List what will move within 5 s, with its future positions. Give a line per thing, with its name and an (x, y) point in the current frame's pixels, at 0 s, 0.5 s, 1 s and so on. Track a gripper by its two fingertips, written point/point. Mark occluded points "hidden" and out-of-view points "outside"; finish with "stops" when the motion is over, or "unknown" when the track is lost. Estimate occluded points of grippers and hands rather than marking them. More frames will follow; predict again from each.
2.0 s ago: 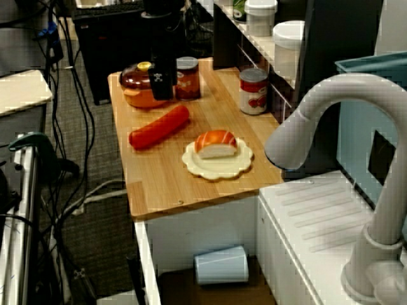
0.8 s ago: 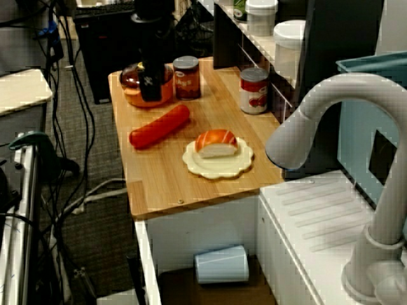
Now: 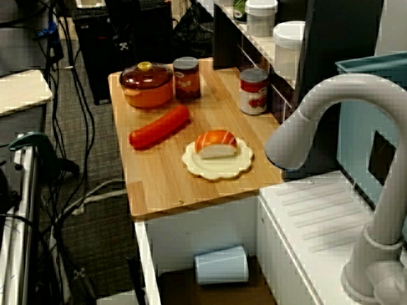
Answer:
dark transparent lid with yellow knob: (146, 75) (146, 75) (148, 76) (149, 77) (152, 78) (160, 79) (180, 88) (203, 99) (217, 110) (218, 119) (218, 118)
black robot gripper: (128, 65)/(134, 53) (139, 72)/(144, 59) (151, 77)/(152, 69) (151, 75)/(152, 69) (153, 75)/(155, 69) (160, 76)/(162, 70) (181, 85)/(182, 79) (205, 97)/(204, 90) (221, 104)/(217, 95) (220, 106)/(213, 94) (211, 113)/(205, 100)

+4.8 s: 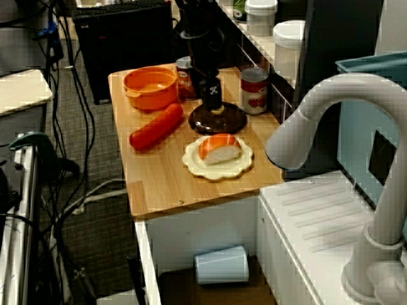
toy salmon sushi: (219, 149) (219, 149) (219, 149) (219, 149) (219, 149) (219, 149) (219, 149) (218, 148) (214, 146) (211, 144) (199, 128)
black robot gripper: (213, 109)/(206, 96) (209, 120)/(204, 105) (205, 132)/(202, 115) (202, 138)/(198, 120) (208, 142)/(202, 125) (213, 147)/(205, 129) (215, 151)/(207, 132) (214, 154)/(206, 135) (210, 156)/(204, 138) (206, 158)/(201, 140) (193, 142)/(189, 125)

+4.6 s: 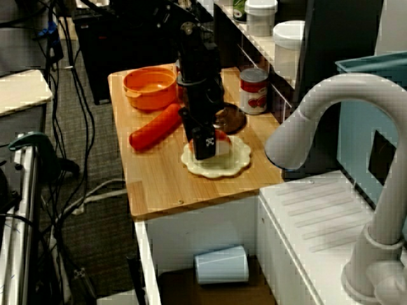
toy salmon sushi: (211, 144) (196, 124) (181, 105) (166, 87) (156, 72) (152, 62) (153, 67) (153, 80) (148, 88) (147, 90) (145, 91)
black robot gripper: (205, 158)/(201, 140) (189, 138)/(186, 122) (173, 119)/(171, 103) (158, 101)/(157, 86) (147, 83)/(146, 69) (144, 73)/(143, 59) (146, 79)/(145, 65) (147, 89)/(146, 75) (153, 90)/(151, 77) (164, 86)/(161, 73) (175, 82)/(172, 69)

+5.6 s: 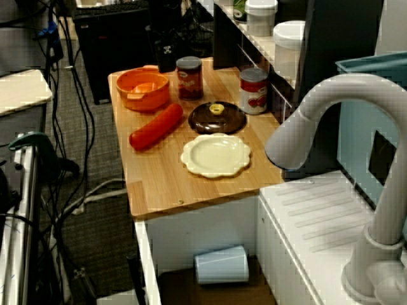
black robot gripper: (167, 71)/(164, 59) (167, 55)/(164, 44) (170, 52)/(166, 42) (173, 57)/(167, 47) (176, 58)/(170, 47) (178, 57)/(172, 47) (179, 54)/(173, 44) (182, 63)/(176, 52) (188, 74)/(181, 62) (190, 67)/(185, 56) (187, 66)/(183, 55)

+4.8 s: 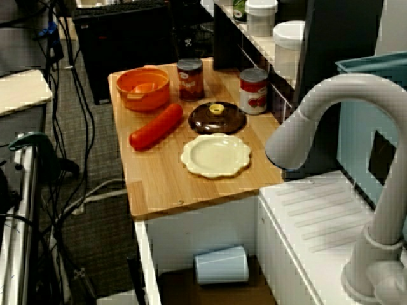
orange-red can with grey top: (191, 79) (190, 84) (186, 89) (179, 95) (175, 98) (173, 101) (172, 104) (171, 107) (171, 109) stops
red toy sausage: (156, 127) (156, 127) (156, 127) (154, 131) (154, 133) (155, 133) (156, 133) (157, 134) stops
black robot gripper: (188, 62)/(184, 52) (185, 71)/(183, 61) (182, 77)/(180, 67) (178, 80)/(177, 70) (174, 81)/(174, 71) (171, 83)/(171, 73) (168, 85)/(169, 75) (166, 87)/(167, 77) (165, 91)/(166, 80) (159, 94)/(162, 83) (150, 98)/(155, 87)

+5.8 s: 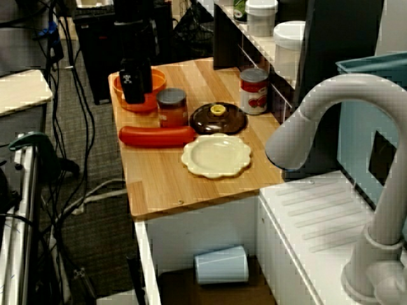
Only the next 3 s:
black robot gripper: (135, 103)/(144, 92) (131, 116)/(140, 102) (132, 130)/(140, 111) (135, 132)/(142, 113) (136, 136)/(142, 118) (138, 140)/(143, 123) (139, 144)/(143, 128)

